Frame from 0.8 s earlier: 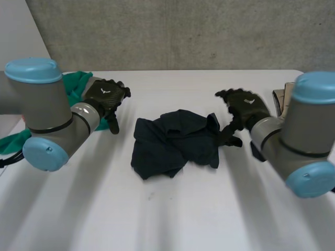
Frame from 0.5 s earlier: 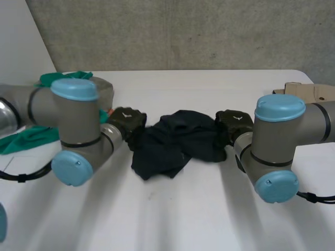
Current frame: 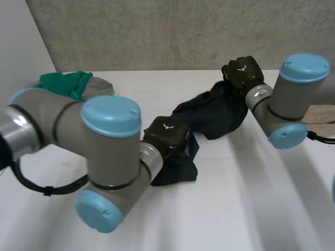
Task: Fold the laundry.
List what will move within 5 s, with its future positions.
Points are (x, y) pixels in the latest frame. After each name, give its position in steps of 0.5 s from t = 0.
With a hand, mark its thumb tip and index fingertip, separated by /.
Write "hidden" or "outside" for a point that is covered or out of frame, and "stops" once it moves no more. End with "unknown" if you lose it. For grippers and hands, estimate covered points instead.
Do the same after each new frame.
dark navy shorts: (191, 131) (181, 131) (186, 134) (192, 138) (193, 139) (177, 127) (156, 70) (165, 108) (168, 125) (167, 127) (167, 119)
left robot hand: (177, 161)/(187, 149) (138, 110)/(147, 53) (150, 130)/(160, 87) (163, 150)/(173, 122) (164, 154)/(174, 139) (119, 98)/(126, 88) (99, 75)/(108, 62) (117, 116)/(125, 103) (113, 161)/(123, 144) (104, 186)/(117, 167) (106, 154)/(118, 137)
right robot hand: (231, 91)/(225, 78) (245, 78)/(240, 29) (232, 74)/(225, 38) (218, 71)/(211, 46) (209, 70)/(201, 56) (215, 83)/(207, 70) (216, 77)/(207, 63) (213, 121)/(205, 106) (222, 160)/(211, 143) (230, 182)/(215, 163) (219, 159)/(206, 139)

